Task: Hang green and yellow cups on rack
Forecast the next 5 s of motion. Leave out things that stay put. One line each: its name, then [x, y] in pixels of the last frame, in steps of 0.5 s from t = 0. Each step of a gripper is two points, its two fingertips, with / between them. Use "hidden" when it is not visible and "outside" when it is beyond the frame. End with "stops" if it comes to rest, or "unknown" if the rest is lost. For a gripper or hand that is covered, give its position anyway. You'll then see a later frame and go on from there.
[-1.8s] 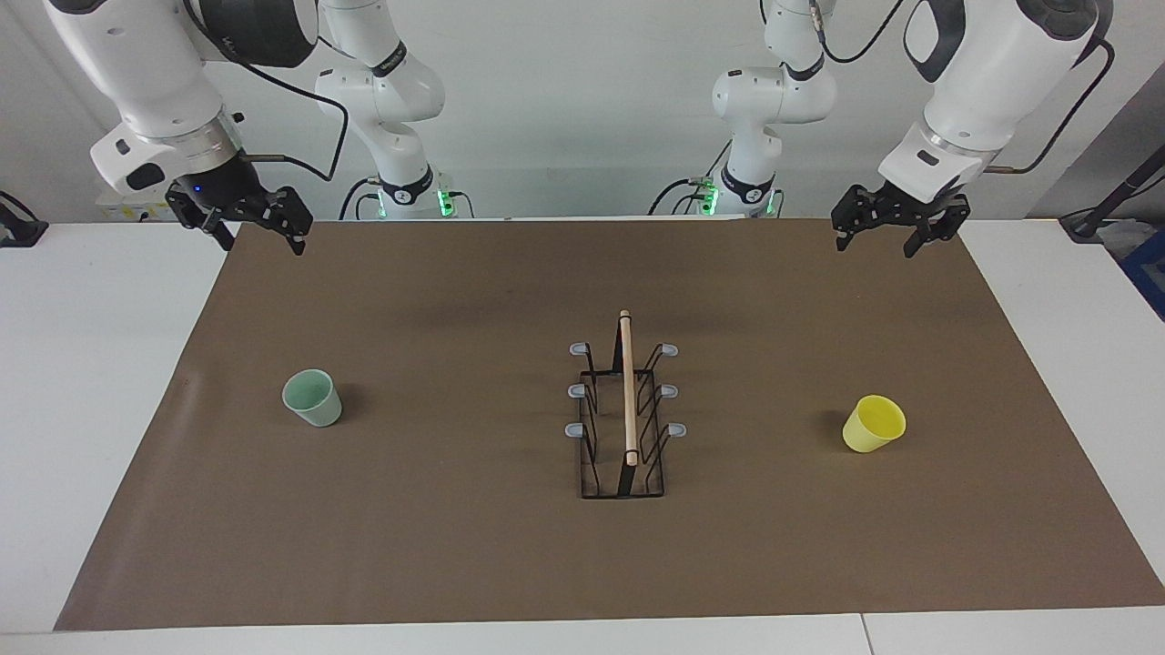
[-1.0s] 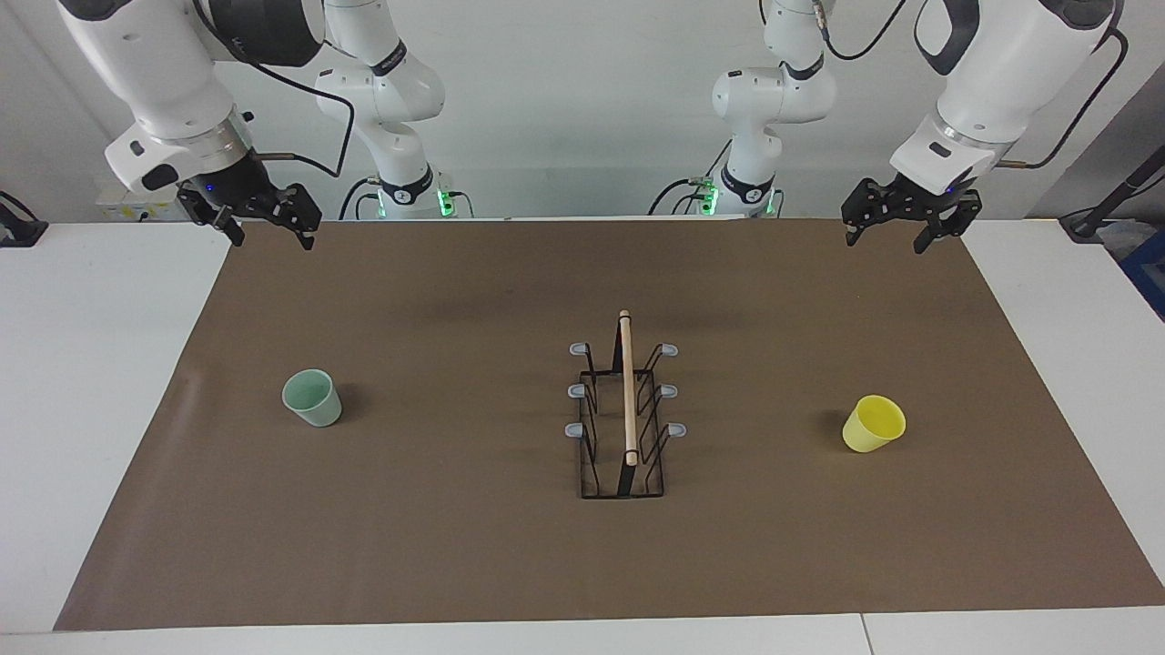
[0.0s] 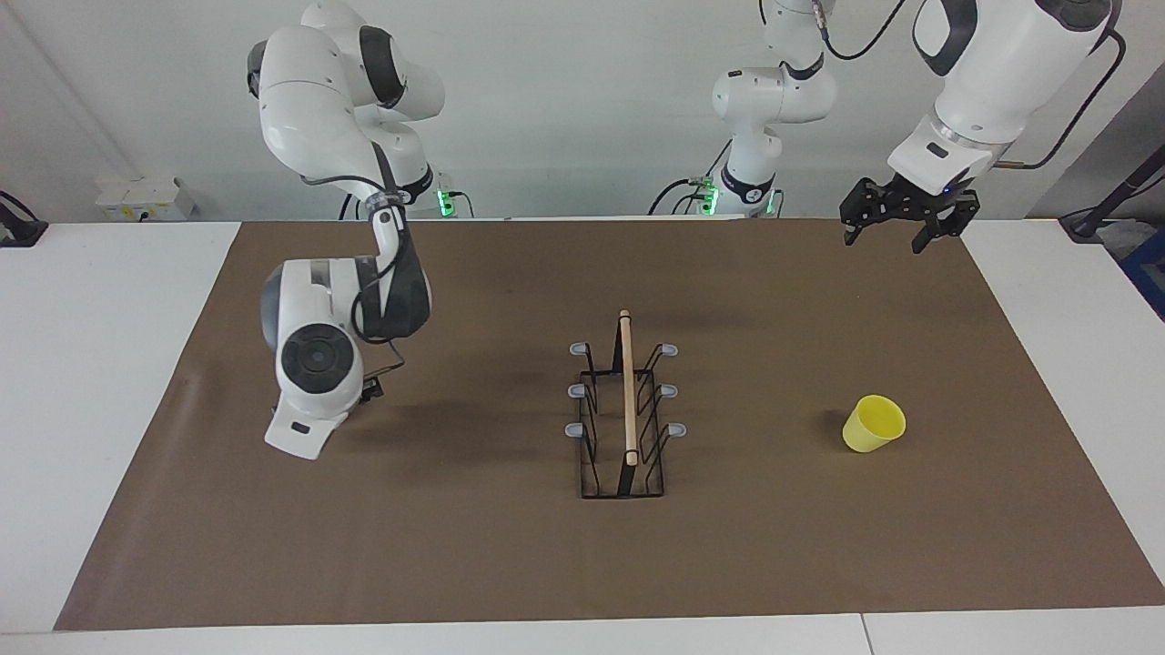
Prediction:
green cup: hidden [313, 398] [313, 398] [310, 397] [309, 396] [306, 393] [298, 373] [314, 365] [354, 317] [386, 286] [410, 285]
yellow cup: [872, 424] [872, 424] [872, 424] [872, 424] [872, 424] [872, 424] [872, 424] [870, 424] [872, 426] [877, 416] [866, 366]
robot's left gripper: [852, 241]/[915, 247] [859, 249]/[920, 254] [859, 307]/[906, 301] [905, 388]/[925, 357] [952, 464]/[943, 418] [944, 477]/[915, 433] [898, 455]/[867, 410] [880, 458]/[847, 414] [864, 462]/[841, 432] [886, 456]/[863, 426] [887, 402]/[874, 374]
robot's right gripper: [300, 420]/[357, 400] [316, 427]/[351, 387] [330, 430]/[346, 383] [308, 430]/[321, 383] [299, 426]/[312, 380] [289, 418]/[301, 386] [295, 401]/[318, 371] [288, 374]/[321, 346] [345, 347]/[380, 316] [384, 315]/[415, 278] [411, 323]/[441, 286]

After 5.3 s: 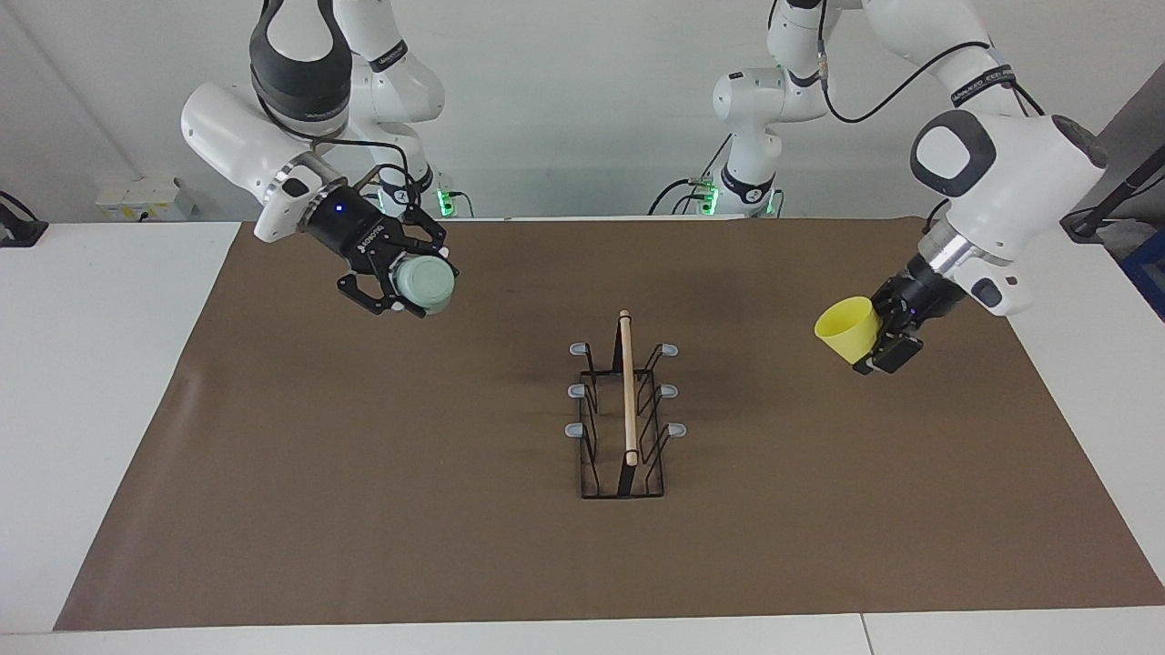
green cup: [424, 282] [481, 273] [527, 293] [557, 306] [573, 306] [581, 310] [581, 314] [582, 318] [582, 320] [578, 325] [580, 337]
yellow cup: [852, 331] [804, 306] [760, 324] [729, 336] [709, 342] [690, 350] [670, 353] [663, 362] stops
robot's left gripper: [858, 370]/[855, 344] [807, 345]/[815, 321] [769, 365]/[785, 343] [729, 368]/[752, 349] [715, 371]/[741, 354] [691, 379]/[719, 363] [668, 377]/[703, 358] [670, 366]/[709, 344] [713, 371]/[757, 345] [791, 376]/[843, 353] [865, 357]/[916, 336]
robot's right gripper: [429, 315]/[459, 279] [482, 302]/[514, 268] [526, 330]/[555, 300] [569, 325]/[595, 295] [575, 332]/[599, 302] [583, 331]/[607, 303] [585, 337]/[608, 309] [587, 341]/[609, 313] [585, 342]/[610, 313] [577, 345]/[603, 318] [584, 359]/[608, 332]

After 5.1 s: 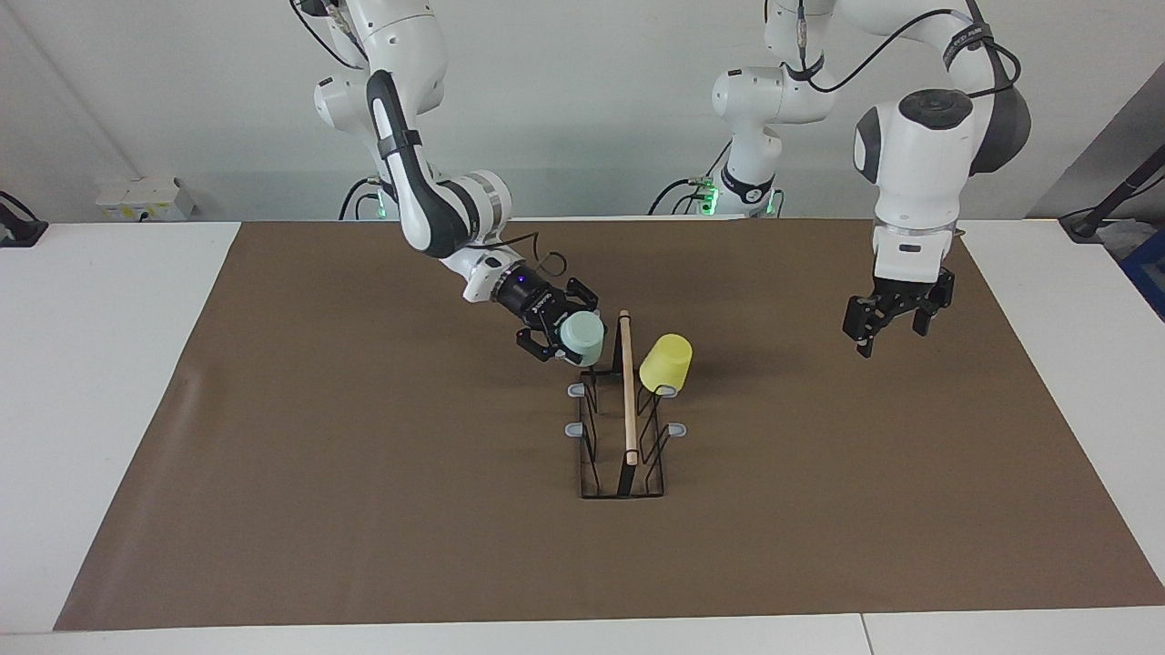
green cup: [581, 338] [580, 349] [580, 360] stops
robot's left gripper: [867, 353]/[919, 333] [861, 297]/[919, 293] [880, 235]/[943, 237] [868, 239]/[930, 241] stops
robot's right gripper: [584, 361]/[608, 333] [573, 365]/[607, 327] [530, 346]/[571, 314] [449, 374]/[491, 348] [383, 394]/[421, 368] [338, 405]/[368, 375] [292, 388]/[327, 350] [246, 320]/[311, 297] [230, 248]/[297, 245] [233, 232]/[298, 230] [232, 226]/[298, 223]

